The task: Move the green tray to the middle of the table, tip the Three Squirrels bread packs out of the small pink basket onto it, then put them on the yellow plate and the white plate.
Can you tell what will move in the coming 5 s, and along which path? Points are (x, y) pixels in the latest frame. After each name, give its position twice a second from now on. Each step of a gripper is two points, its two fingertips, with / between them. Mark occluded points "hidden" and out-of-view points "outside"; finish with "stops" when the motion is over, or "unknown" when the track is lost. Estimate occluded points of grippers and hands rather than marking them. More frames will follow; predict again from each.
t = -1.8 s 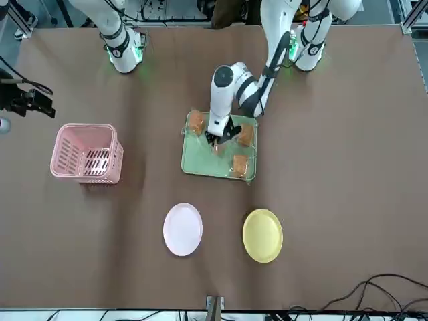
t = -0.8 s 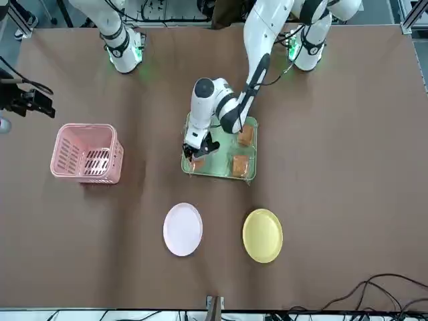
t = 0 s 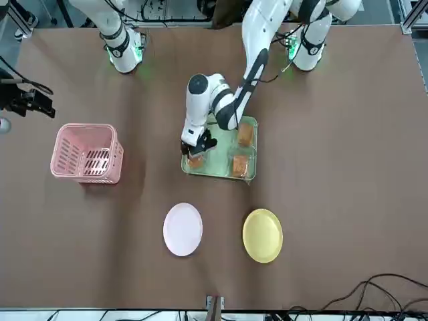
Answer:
left gripper: (53, 118)/(24, 116) (55, 118)/(25, 116) (58, 118)/(29, 117) (73, 125)/(45, 126) (121, 144)/(95, 147) (165, 158)/(144, 160) (190, 152)/(178, 159) (202, 149)/(191, 158) (203, 151)/(191, 159) (201, 153)/(192, 159) (200, 154)/(192, 159)
right gripper: (185, 155)/(201, 154) (206, 160)/(224, 159) (254, 162)/(277, 163) (329, 160)/(355, 155) (346, 150)/(374, 147) (308, 163)/(330, 160) (266, 163)/(285, 165) (239, 169)/(257, 171) (234, 169)/(252, 171) (235, 165)/(249, 167) (237, 164)/(248, 166)

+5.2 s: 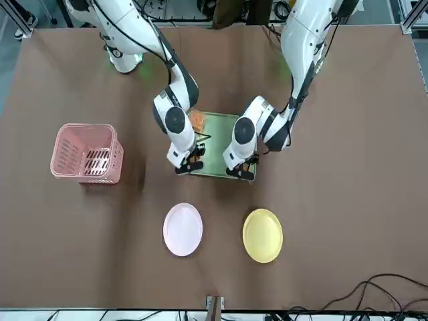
wrapped bread pack: (194, 157) (179, 186) (170, 213) (174, 229) (182, 233) (185, 233) stops
wrapped bread pack: (241, 166) (241, 166) (241, 167) (245, 171) (257, 191) (270, 219) (269, 237) (265, 242) stops
left gripper: (199, 154)/(192, 159) (184, 180)/(175, 187) (175, 205)/(165, 213) (179, 221)/(169, 229) (187, 224)/(178, 233) (189, 223)/(180, 233) (192, 220)/(179, 234) (193, 203)/(175, 214) (193, 178)/(172, 185) (199, 156)/(179, 162) (205, 135)/(187, 139)
right gripper: (237, 165)/(248, 167) (238, 165)/(249, 167) (238, 166)/(249, 168) (242, 170)/(253, 172) (254, 189)/(265, 190) (263, 214)/(275, 216) (259, 229)/(274, 233) (256, 235)/(273, 238) (252, 229)/(272, 232) (246, 198)/(265, 201) (240, 168)/(259, 170)

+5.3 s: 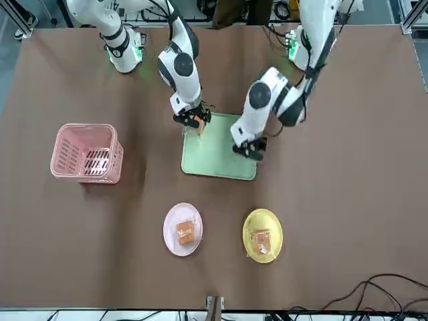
wrapped bread pack: (196, 124) (196, 125) (196, 126) (196, 128) (190, 147) (179, 181) (175, 209) (177, 219) (180, 229) (183, 239) (185, 238)
wrapped bread pack: hidden (245, 135) (245, 135) (243, 135) (242, 137) (244, 145) (249, 156) (254, 185) (259, 213) (263, 241) (262, 244)
left gripper: (208, 122)/(191, 126) (205, 123)/(193, 127) (203, 124)/(194, 127) (203, 126)/(195, 129) (198, 142)/(188, 146) (187, 175)/(175, 180) (181, 204)/(169, 210) (184, 213)/(173, 219) (187, 222)/(176, 229) (189, 231)/(179, 238) (191, 231)/(181, 237)
right gripper: (236, 149)/(255, 152) (237, 136)/(254, 139) (237, 132)/(253, 136) (237, 132)/(250, 135) (236, 133)/(248, 136) (238, 140)/(250, 143) (241, 150)/(253, 153) (246, 177)/(259, 180) (251, 204)/(264, 207) (255, 231)/(269, 234) (251, 233)/(265, 237)

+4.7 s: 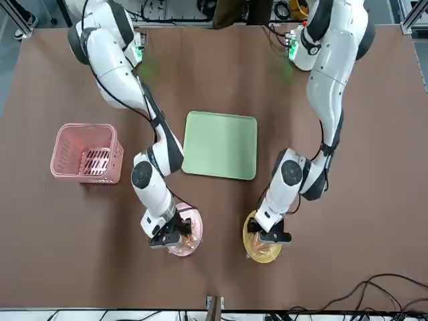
wrapped bread pack: (184, 239) (185, 237) (185, 237) (186, 236) (186, 235) (186, 234) (185, 233) stops
left gripper: (190, 231)/(180, 238) (191, 230)/(181, 237) (191, 229)/(181, 236) (193, 226)/(180, 236) (194, 225)/(180, 235) (194, 225)/(178, 234) (172, 212)/(154, 218) (120, 178)/(98, 181) (68, 144)/(41, 143) (51, 124)/(22, 122) (46, 120)/(17, 120)
right gripper: (251, 231)/(265, 235) (251, 234)/(265, 237) (251, 236)/(267, 239) (252, 237)/(269, 240) (252, 238)/(272, 240) (252, 239)/(275, 241) (264, 228)/(288, 229) (293, 199)/(319, 198) (323, 170)/(351, 167) (356, 142)/(387, 141) (368, 131)/(399, 129)

